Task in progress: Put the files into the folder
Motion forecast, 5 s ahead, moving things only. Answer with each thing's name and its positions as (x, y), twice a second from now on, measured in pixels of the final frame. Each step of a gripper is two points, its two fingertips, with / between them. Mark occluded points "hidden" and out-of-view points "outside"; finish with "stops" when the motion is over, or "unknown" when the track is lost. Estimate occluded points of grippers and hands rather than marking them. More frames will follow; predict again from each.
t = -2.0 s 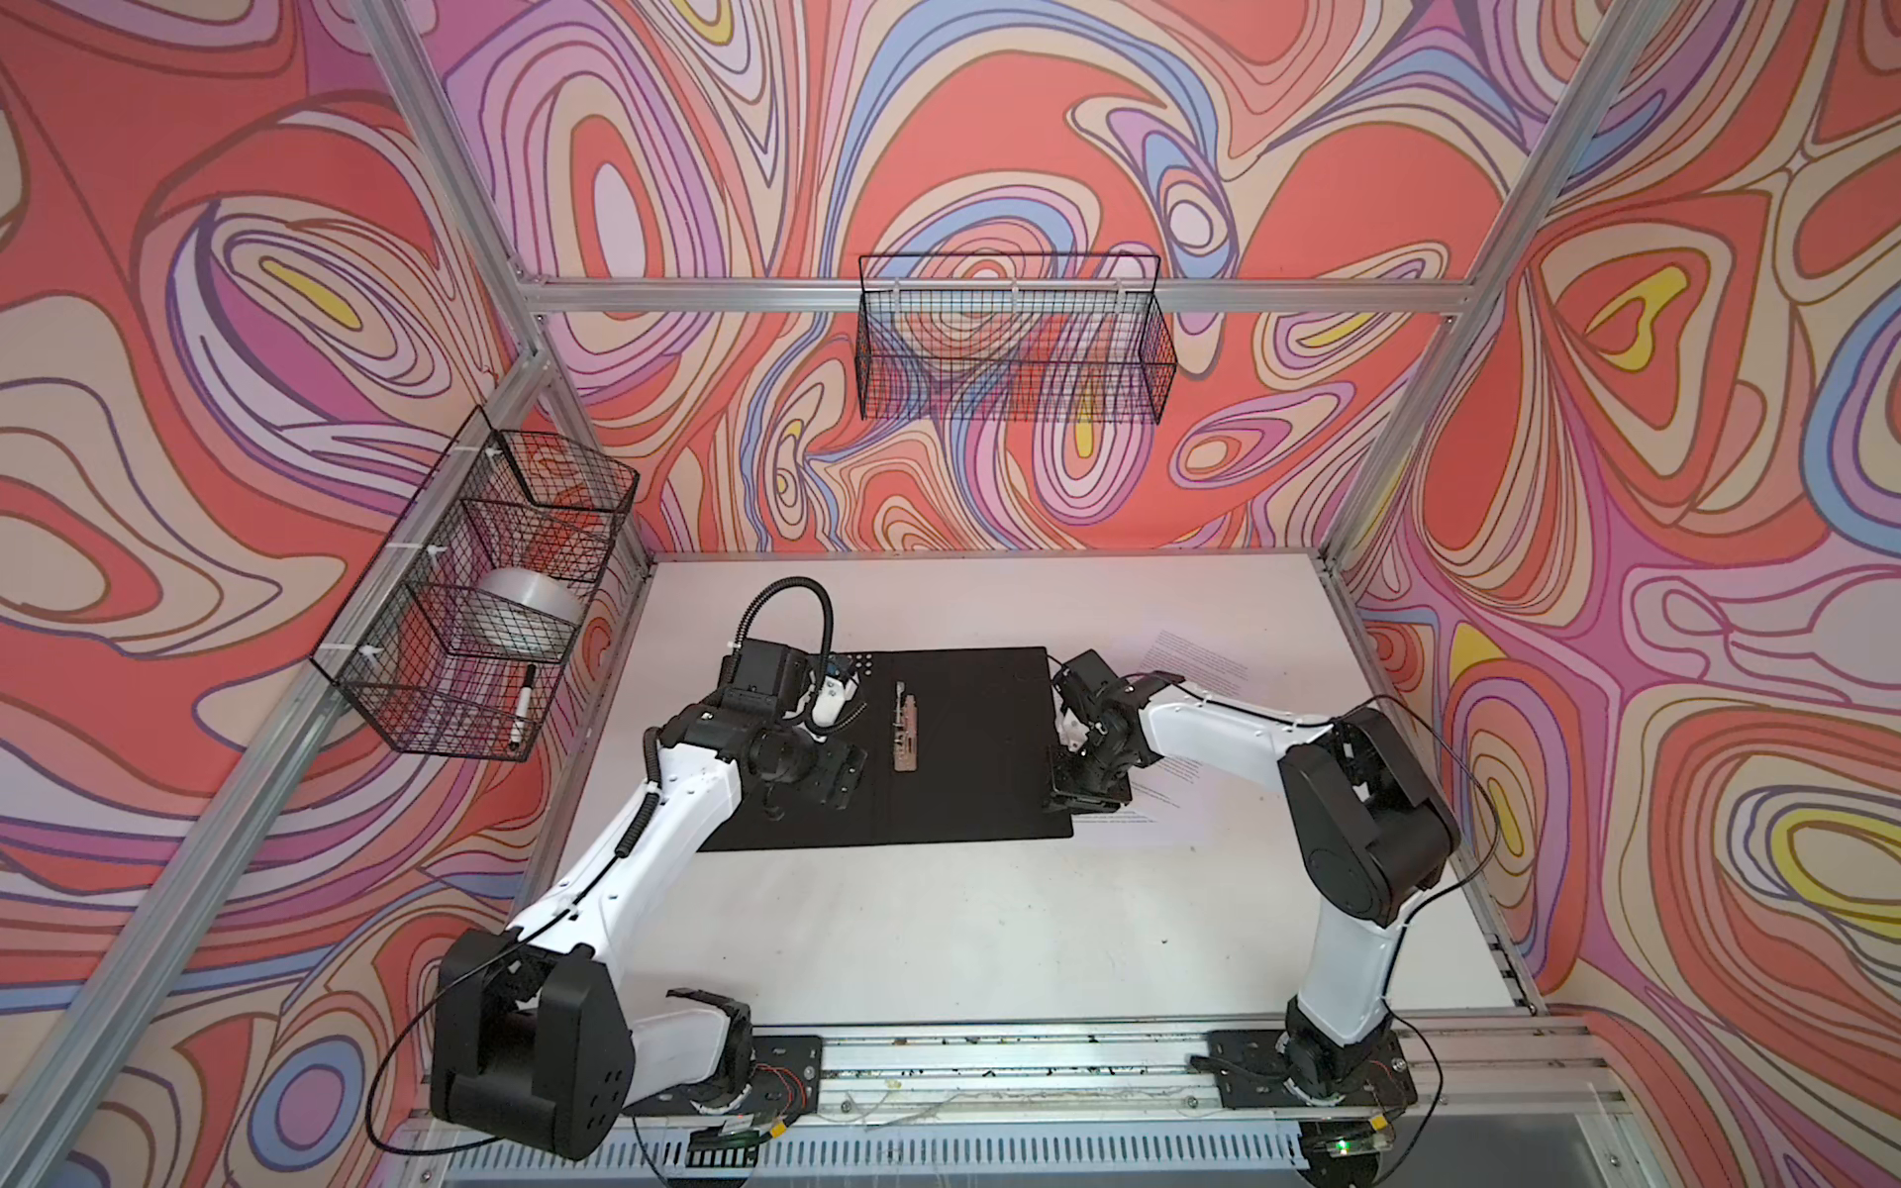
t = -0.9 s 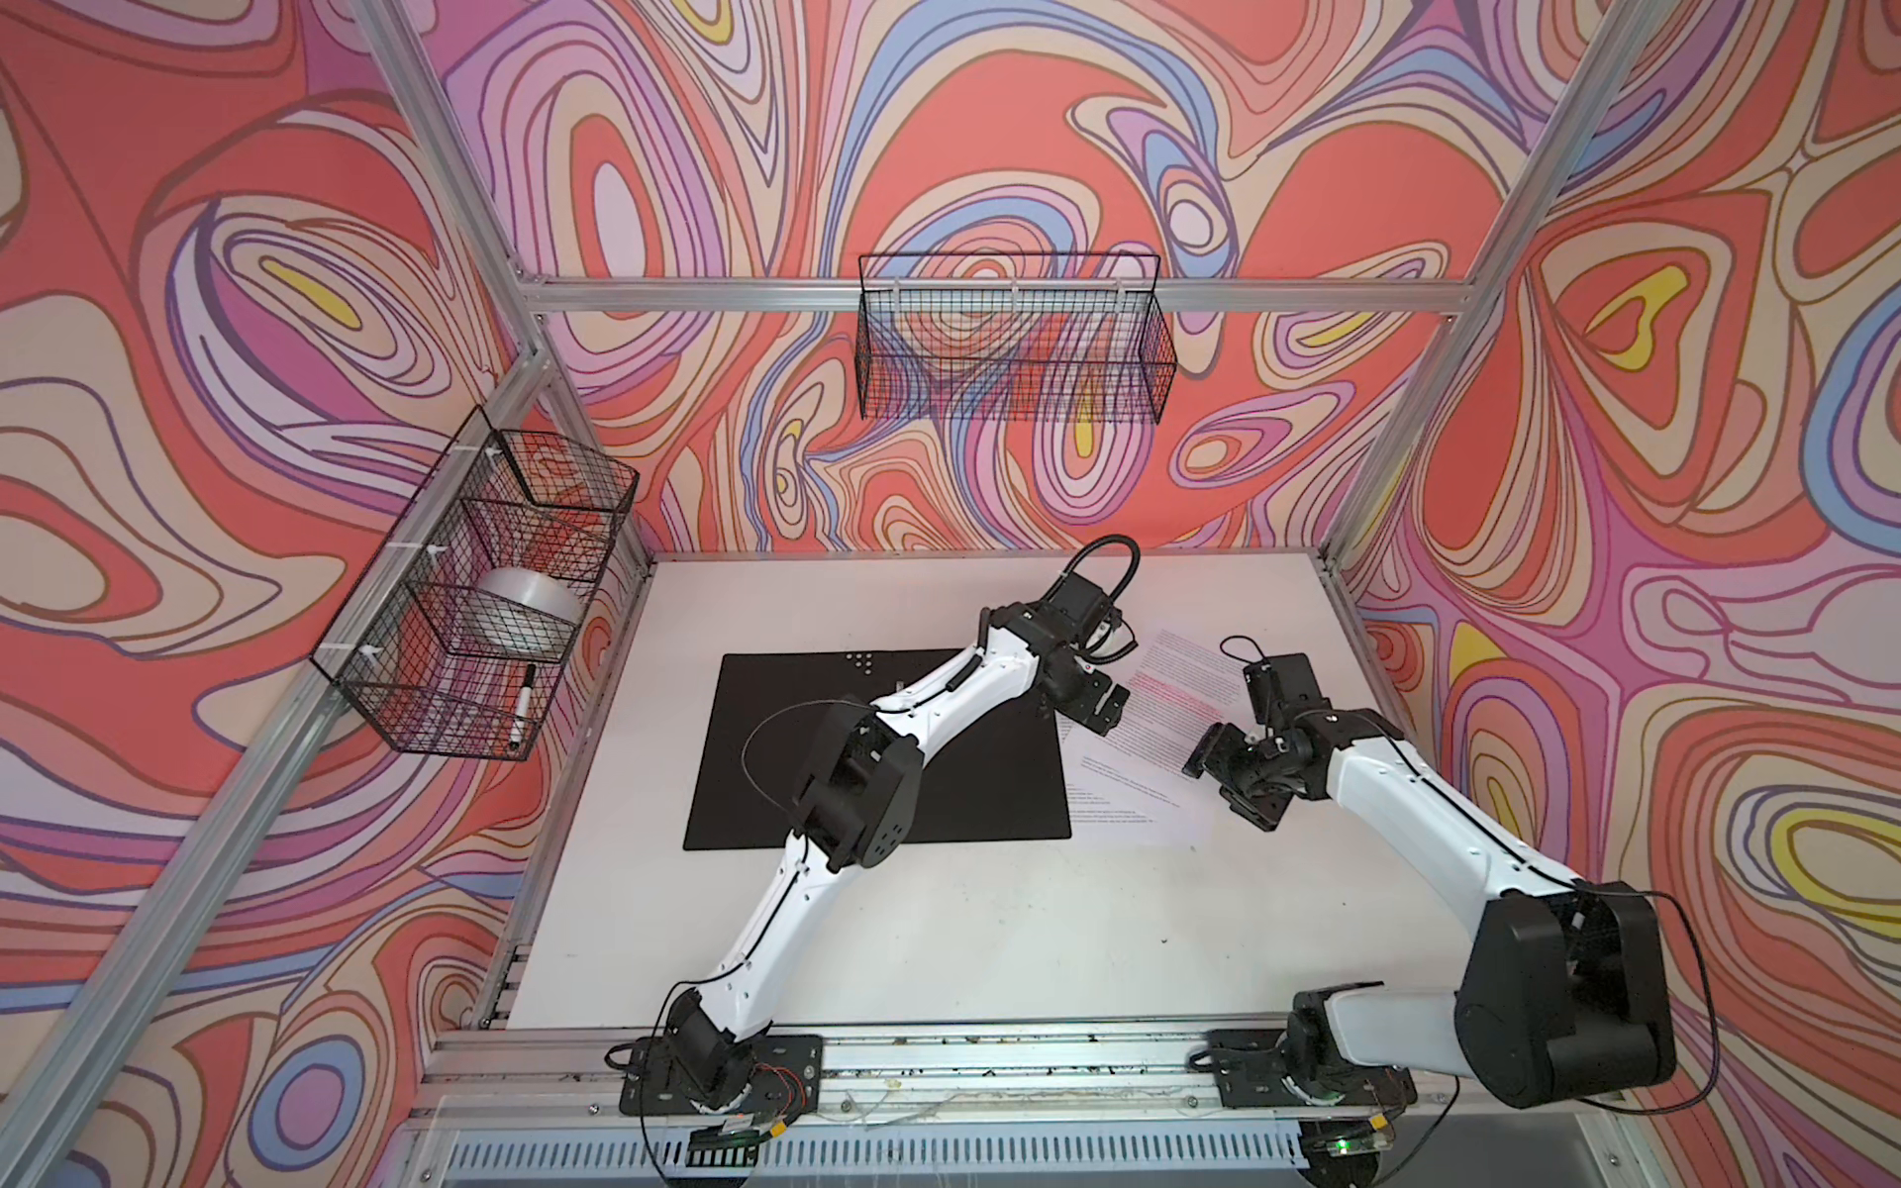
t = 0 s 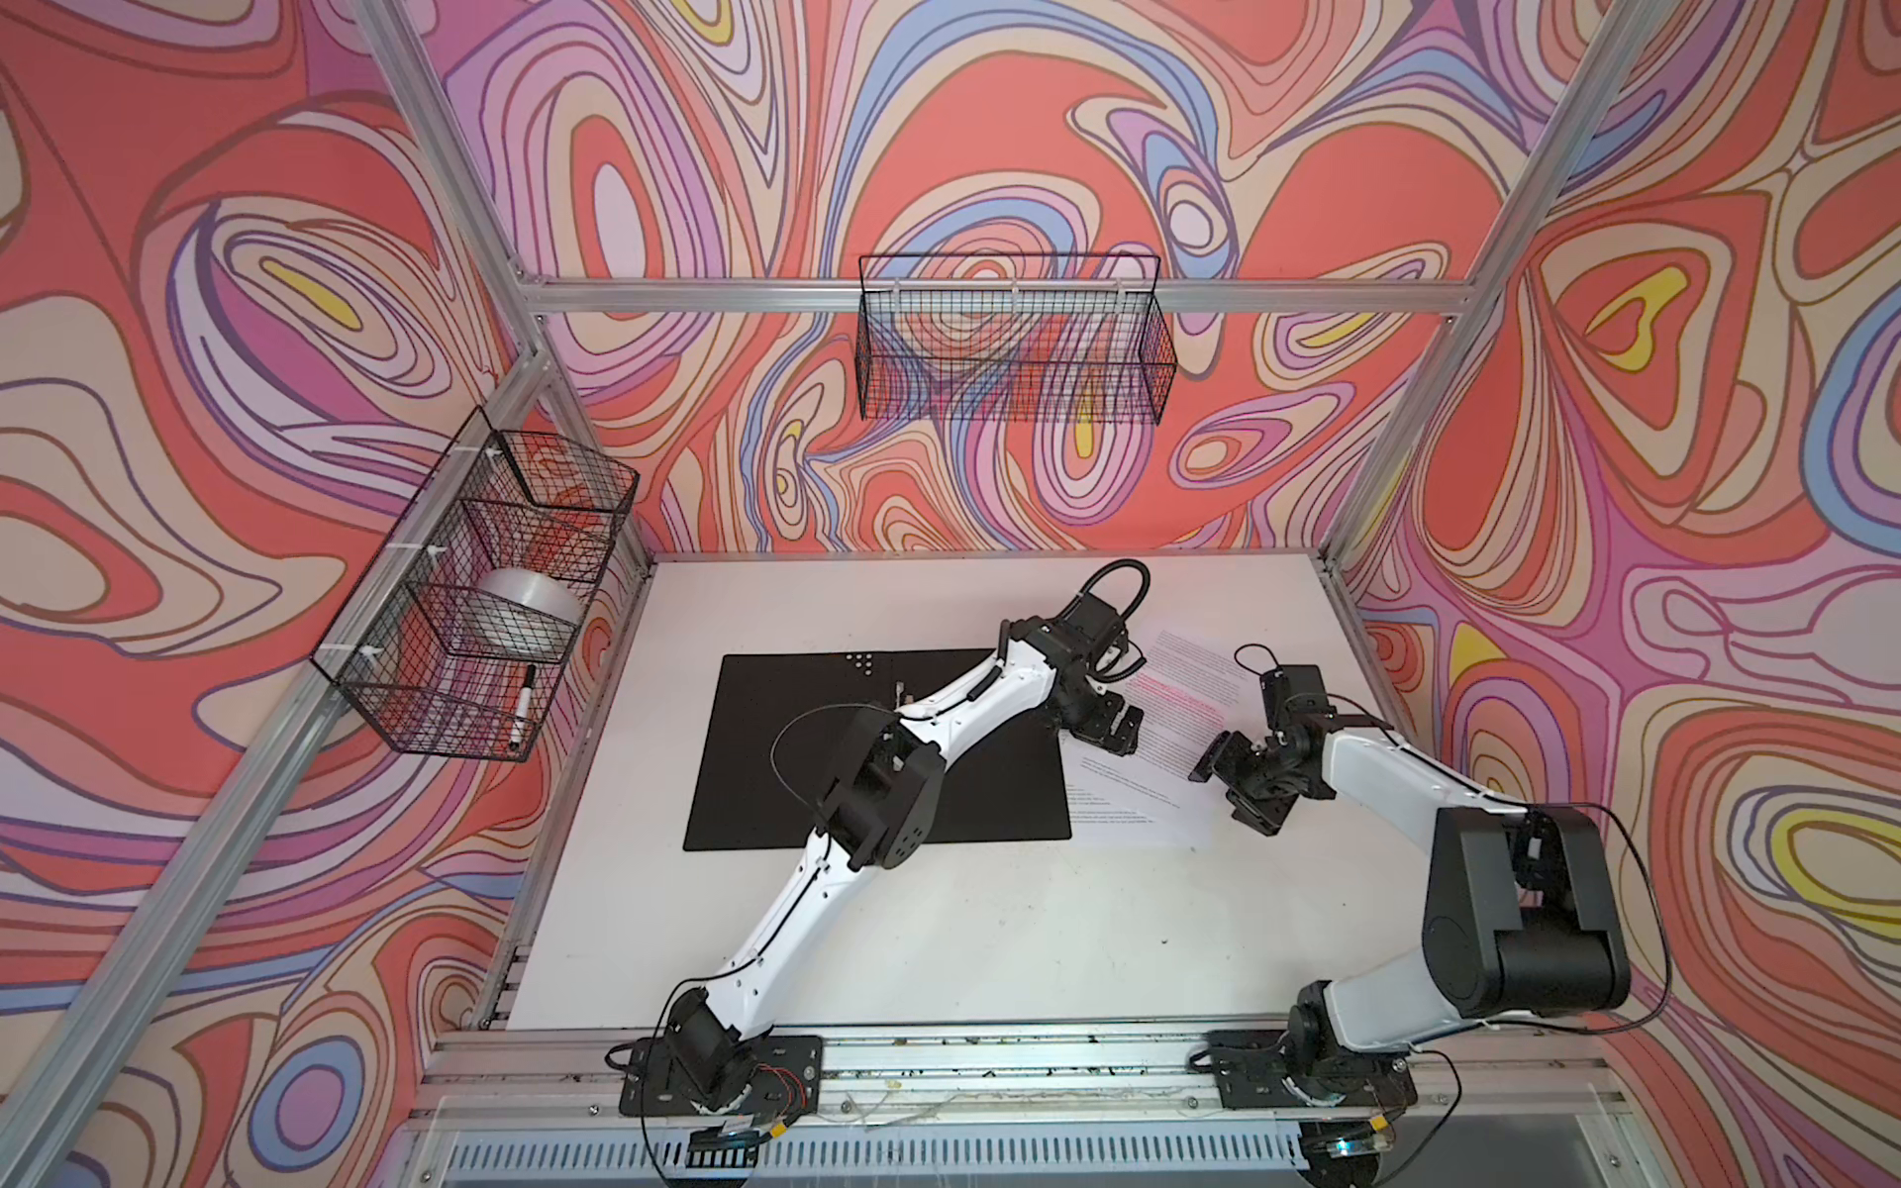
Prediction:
printed sheet with pink highlight: (1173, 722) (1173, 722) (1173, 722) (1173, 722) (1171, 719) (1170, 714) (1170, 718) (1170, 725) (1167, 728) (1160, 723) (1096, 702)
robot's left gripper: (1074, 726)/(1133, 749) (1075, 736)/(1135, 755) (1072, 715)/(1133, 738) (1073, 718)/(1133, 741) (1079, 730)/(1140, 749) (1095, 749)/(1155, 758) (1088, 755)/(1146, 754) (1098, 771)/(1154, 762) (1104, 768)/(1160, 757) (1089, 709)/(1146, 704) (944, 560)/(1001, 547)
robot's right gripper: (1192, 776)/(1232, 813) (1191, 774)/(1231, 809) (1190, 769)/(1230, 803) (1187, 762)/(1228, 796) (1179, 753)/(1218, 786) (1166, 744)/(1202, 778) (1164, 758)/(1197, 792) (1170, 760)/(1198, 788) (1170, 758)/(1191, 780) (1170, 765)/(1179, 776) (1114, 729)/(1121, 735)

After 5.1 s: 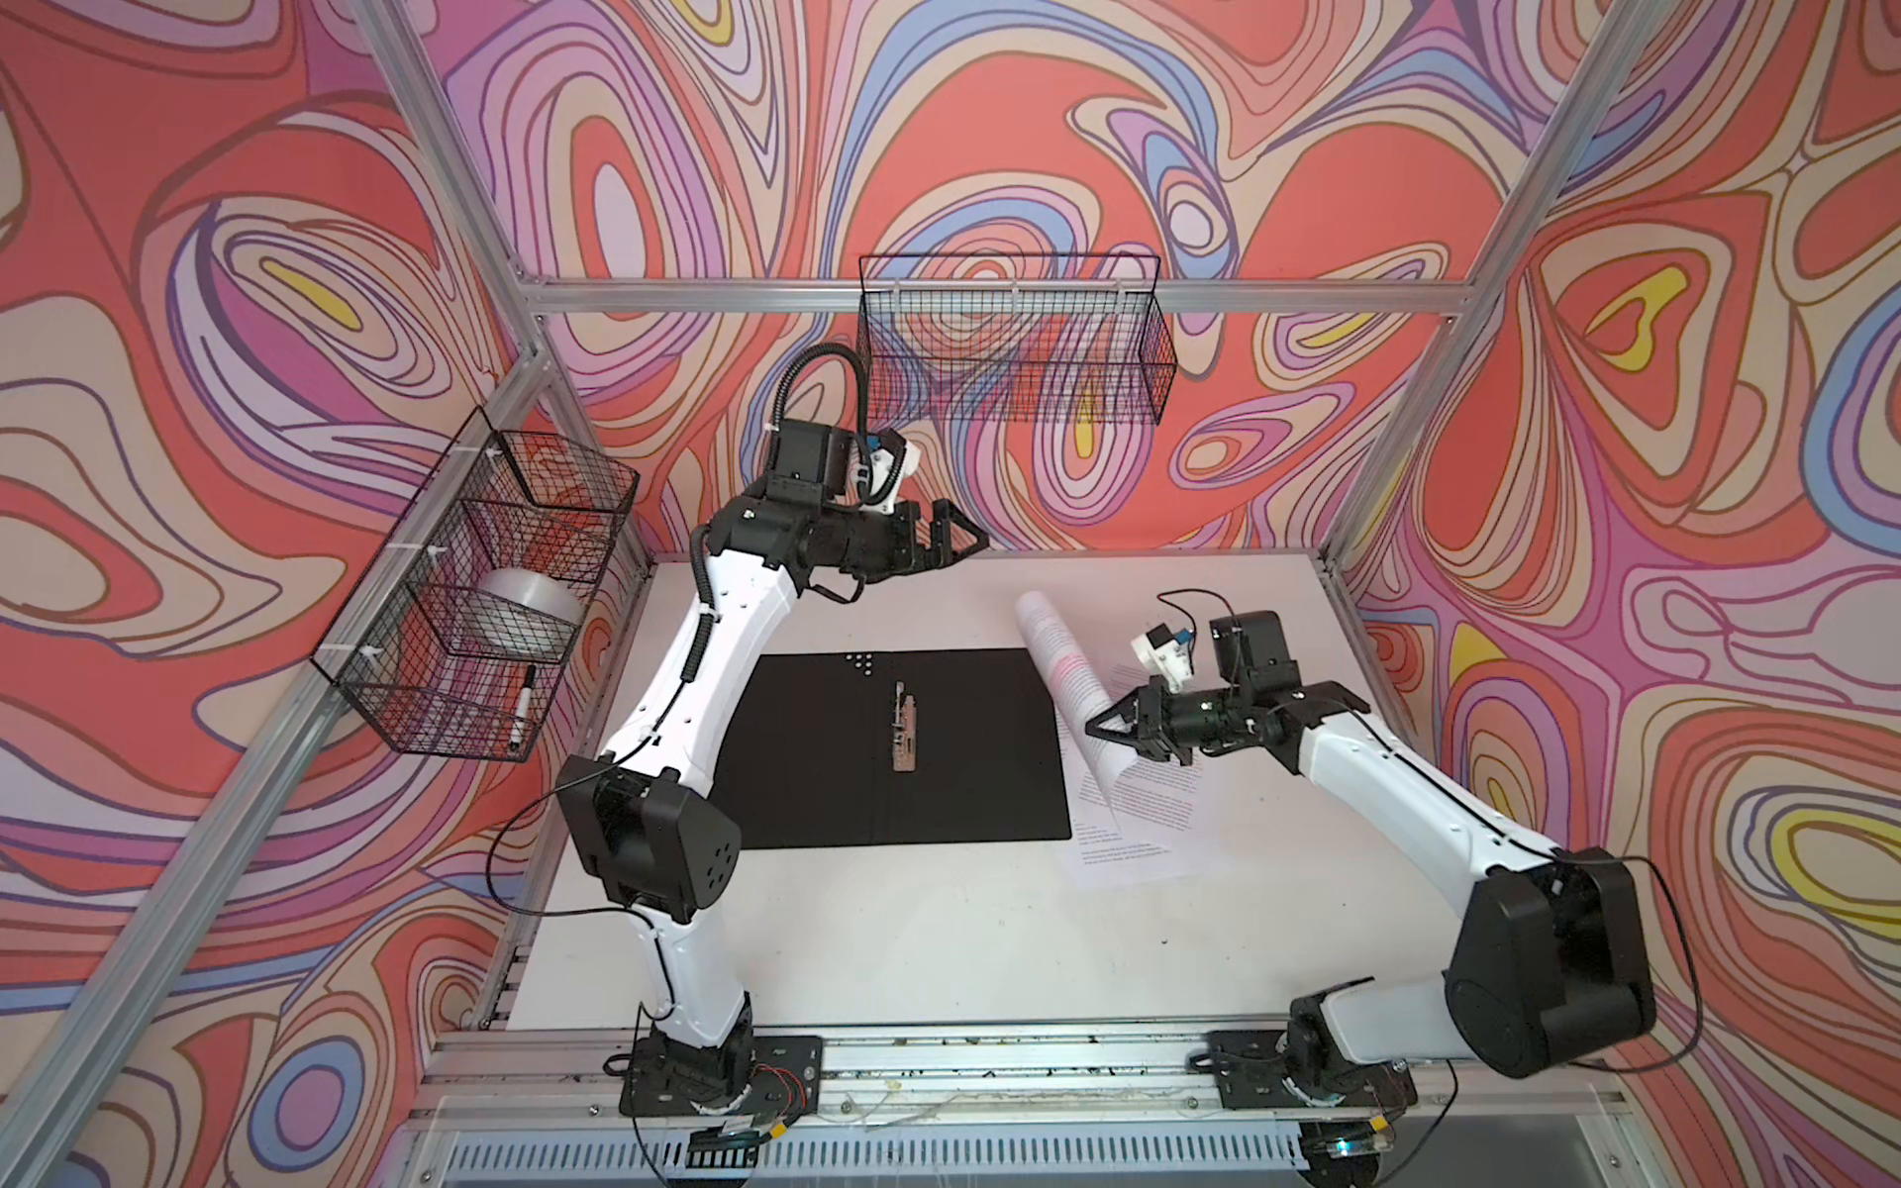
printed sheet with pink highlight: (1081, 698) (989, 680) (994, 734) (990, 750) (994, 755) (992, 754) stops
robot's left gripper: (929, 556)/(985, 542) (898, 581)/(956, 566) (895, 582)/(953, 567) (896, 595)/(954, 579) (876, 666)/(937, 657) (859, 680)/(922, 677) (848, 697)/(913, 694) (853, 691)/(915, 687) (863, 690)/(922, 679) (869, 704)/(926, 688) (852, 693)/(914, 680)
robot's right gripper: (1088, 727)/(1093, 731) (1036, 688)/(1039, 692) (1041, 752)/(1051, 759) (1030, 775)/(1074, 788) (1032, 796)/(1054, 803) (995, 814)/(1016, 820) (991, 803)/(1016, 809) (970, 874)/(993, 877) (954, 873)/(978, 875) (924, 851)/(950, 852) (942, 841)/(979, 839)

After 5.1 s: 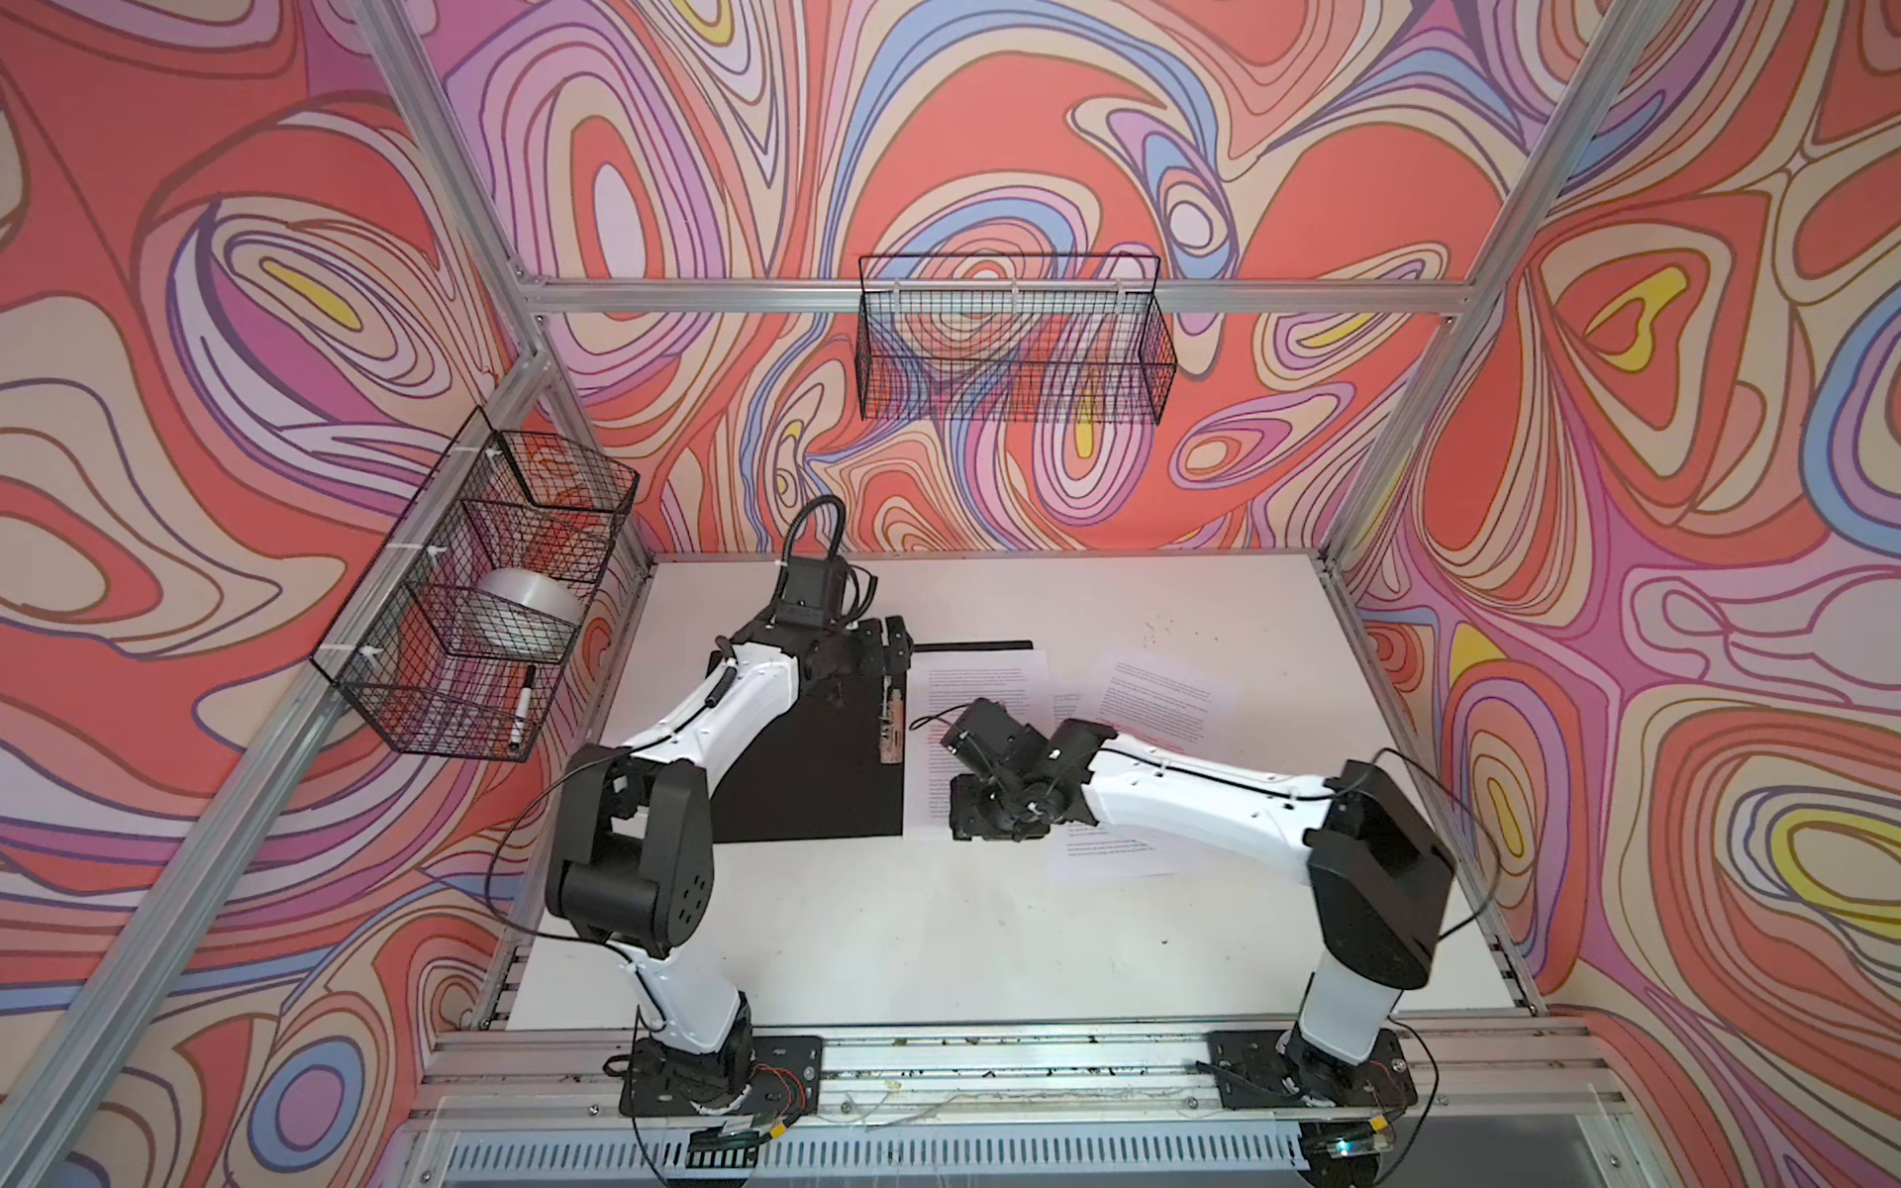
robot's left gripper: (846, 659)/(910, 647) (992, 672)/(1055, 690) (1090, 759)/(1149, 793) (1082, 781)/(1142, 810) (1101, 798)/(1161, 818) (1115, 813)/(1174, 826) (1121, 821)/(1179, 829) stops
robot's right gripper: (952, 820)/(995, 820) (1123, 792)/(1182, 820) (1186, 835)/(1244, 881) (1179, 842)/(1228, 894) (1161, 800)/(1194, 854) (1163, 791)/(1191, 847) (1170, 802)/(1194, 861) (1183, 787)/(1205, 845) (1194, 780)/(1211, 837) stops

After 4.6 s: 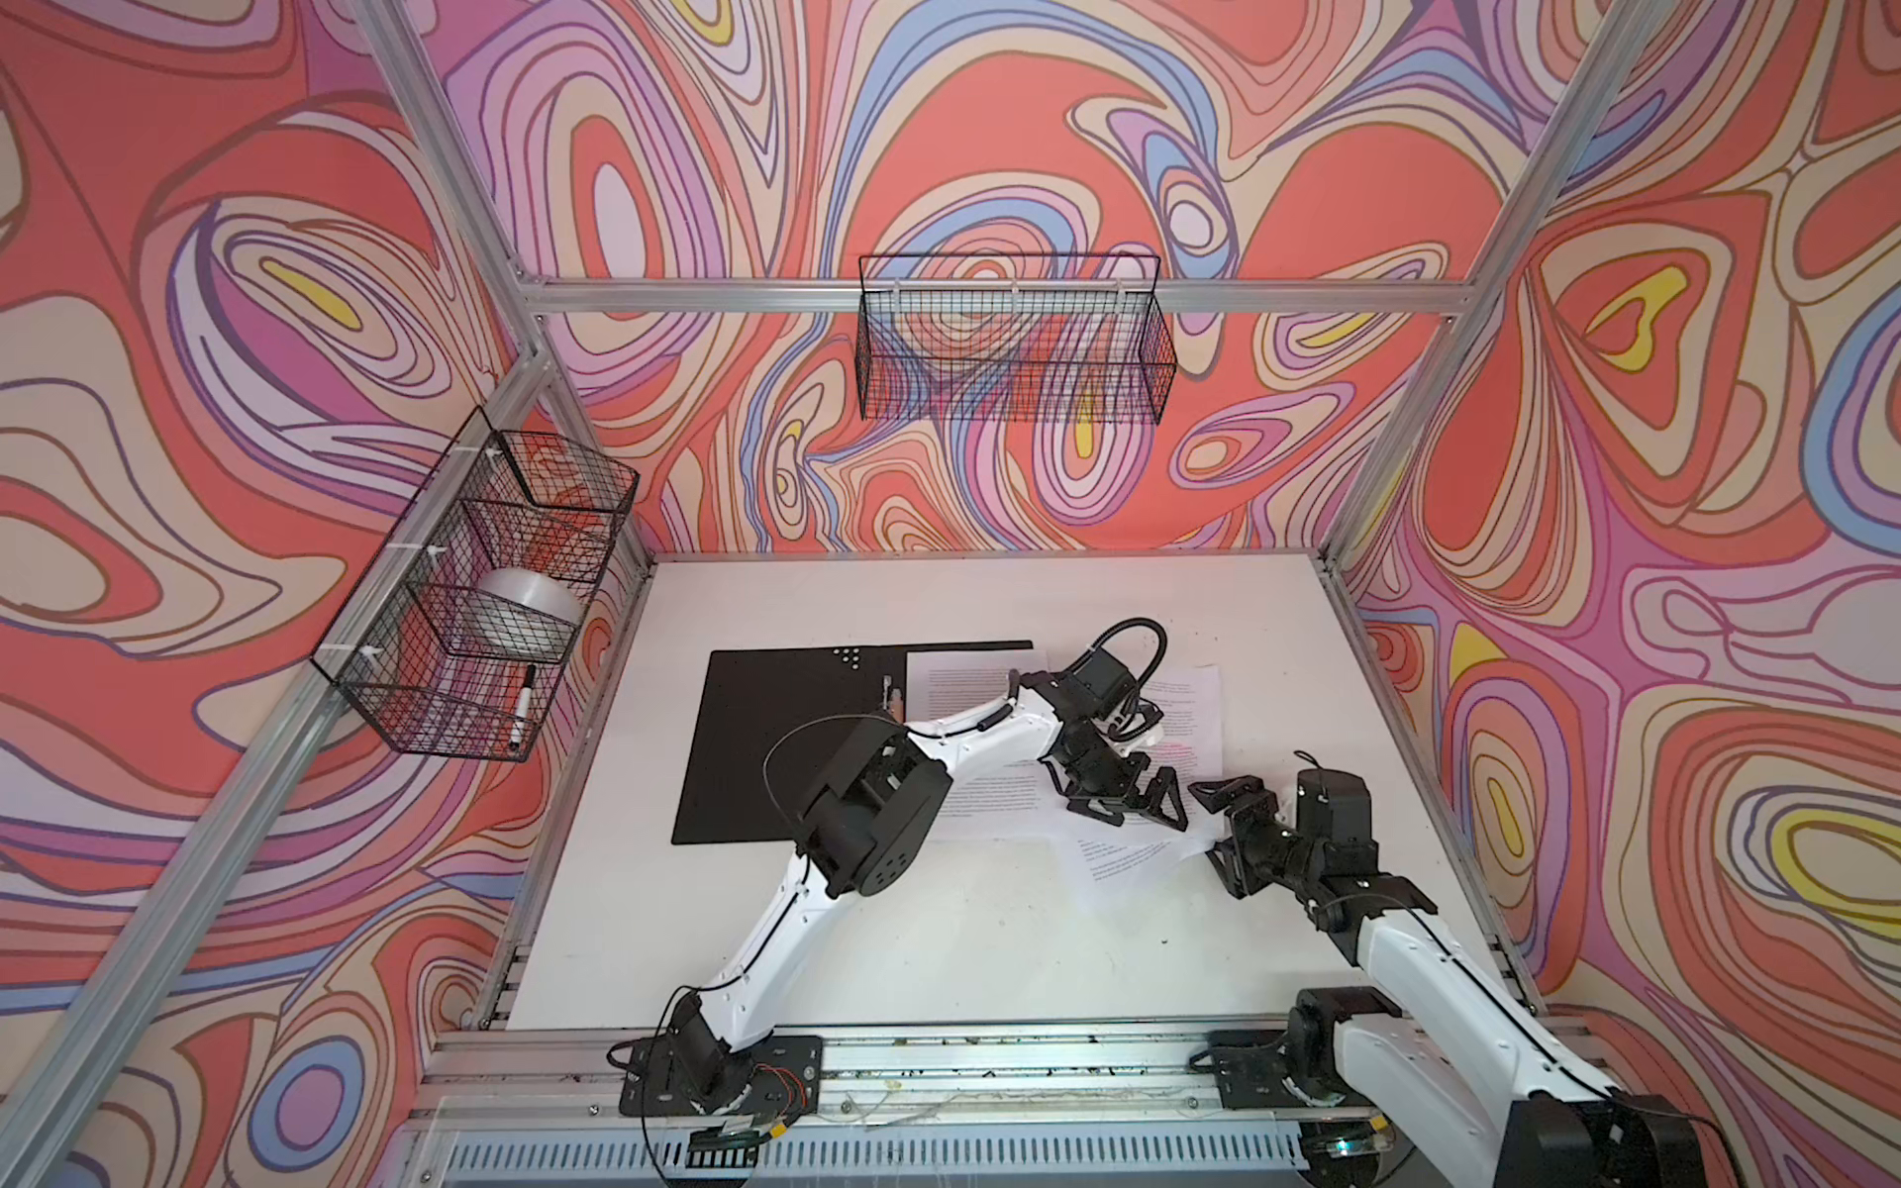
printed sheet with pink highlight: (1150, 757) (1150, 757) (1150, 757) (1153, 753) (1169, 741) (1192, 691) (1192, 653) (1129, 628) (1014, 656) (973, 721) (1001, 742)
plain printed sheet: (1129, 793) (1129, 793) (1129, 793) (1134, 782) (1148, 763) (1180, 707) (1187, 663) (1127, 636) (1015, 659) (975, 718) (999, 732)
robot's left gripper: (1125, 824)/(1183, 828) (1127, 827)/(1185, 829) (1129, 831)/(1186, 830) (1142, 796)/(1192, 785) (1044, 629)/(1086, 615) (931, 632)/(975, 605) (887, 646)/(931, 618) (860, 646)/(906, 617) (827, 653)/(877, 623) (825, 663)/(876, 632) (824, 670)/(875, 639)
robot's right gripper: (1192, 786)/(1204, 841) (1200, 771)/(1208, 823) (1203, 792)/(1212, 824) (1213, 810)/(1213, 810) (1224, 741)/(1224, 741) (1233, 664)/(1233, 664) (1229, 611)/(1229, 611) (1135, 574)/(1135, 574) (1036, 564)/(1036, 564) (1062, 725)/(1062, 725) (1094, 699)/(1094, 699)

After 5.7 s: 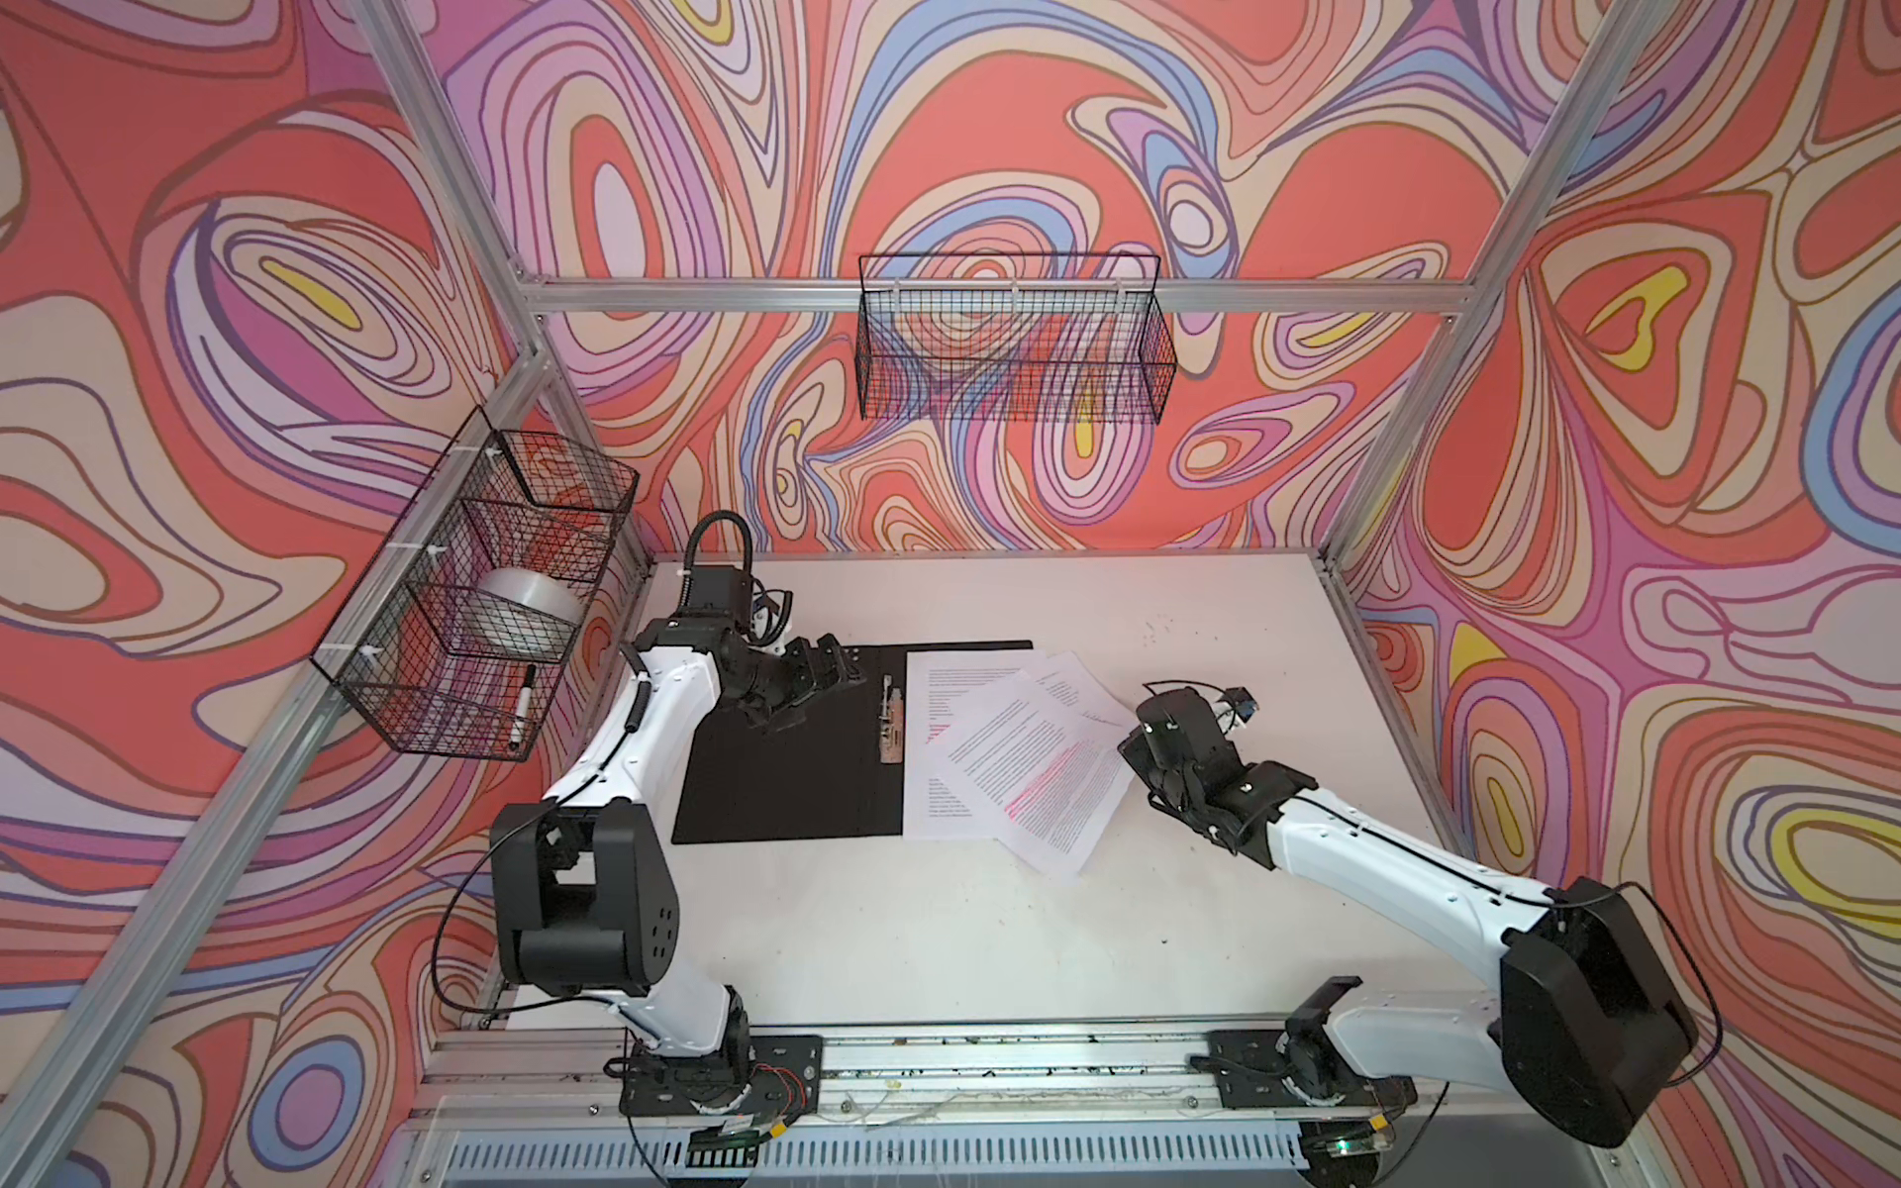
robot's left gripper: (805, 715)/(860, 678) (836, 760)/(891, 727) (895, 812)/(953, 788) (909, 814)/(975, 807) (918, 799)/(984, 797) (928, 787)/(993, 787) (940, 760)/(1004, 760) (900, 806)/(970, 800) (937, 872)/(1005, 863) (962, 863)/(1027, 847) (969, 850)/(1034, 836)
robot's right gripper: (1142, 740)/(1142, 740) (1097, 781)/(1100, 785) (1101, 793)/(1132, 830) (1114, 787)/(1163, 823) (1112, 745)/(1159, 770) (1101, 744)/(1144, 767) (1088, 739)/(1128, 762) (1103, 761)/(1148, 785) (1095, 788)/(1140, 809) (1089, 800)/(1132, 821) (1096, 829)/(1137, 853)

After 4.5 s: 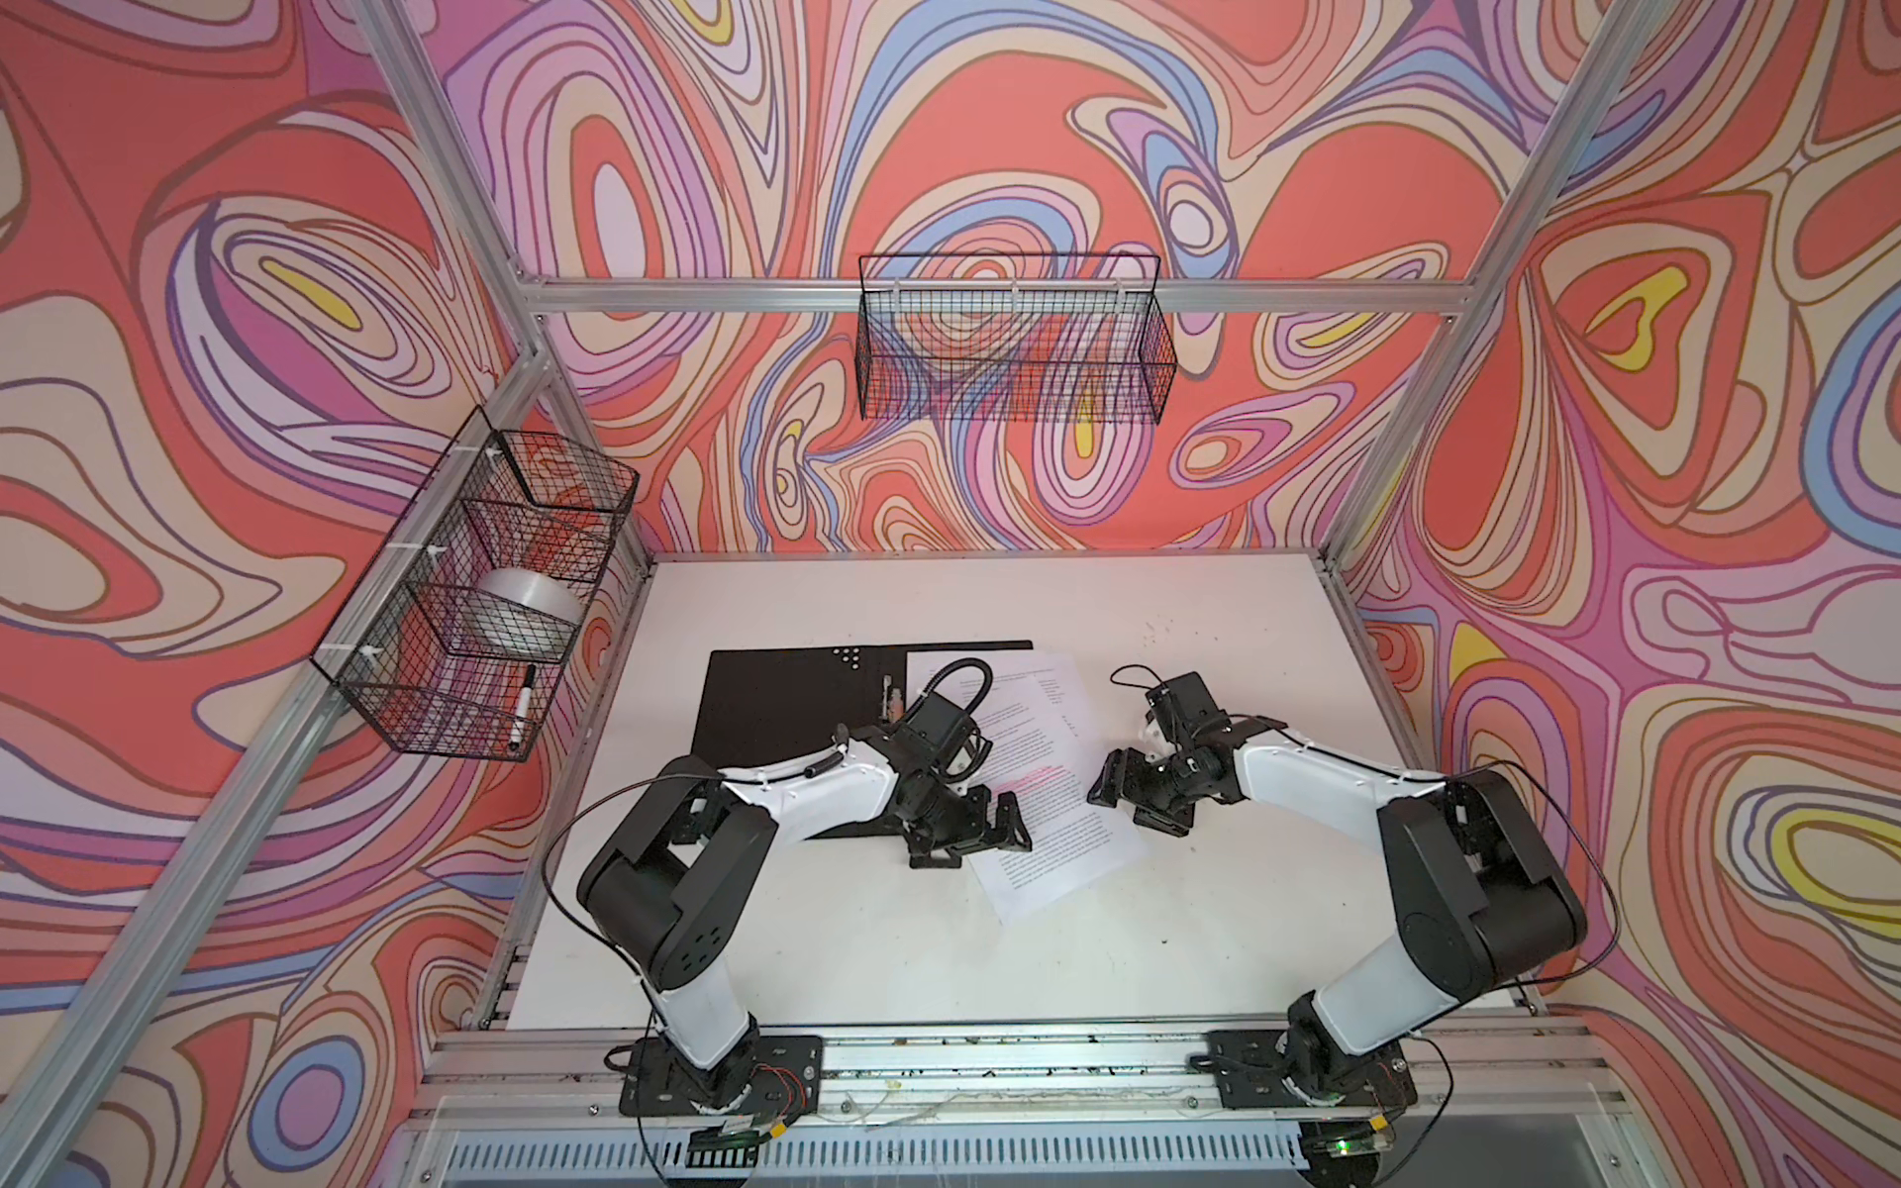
printed sheet with pink highlight: (1034, 802) (1040, 800) (1037, 780) (1037, 781) (1034, 781) (1028, 757) (1025, 744) (1025, 742) (1025, 742) (1025, 742) (1009, 742)
robot's left gripper: (961, 864)/(1026, 849) (969, 851)/(1034, 836) (959, 820)/(1027, 811) (913, 774)/(981, 765) (854, 677)/(926, 676) (829, 686)/(900, 680) (839, 699)/(909, 693) (845, 715)/(912, 707) (850, 736)/(913, 727) (864, 732)/(922, 719) (875, 729)/(930, 715)
robot's right gripper: (1089, 799)/(1133, 820) (1096, 829)/(1137, 852) (1091, 812)/(1132, 839) (1090, 825)/(1133, 847) (1034, 895)/(1074, 909) (995, 852)/(1036, 865) (987, 843)/(1034, 849) (1071, 720)/(1120, 742) (1085, 705)/(1127, 731) (1074, 706)/(1113, 732) (1052, 706)/(1088, 733)

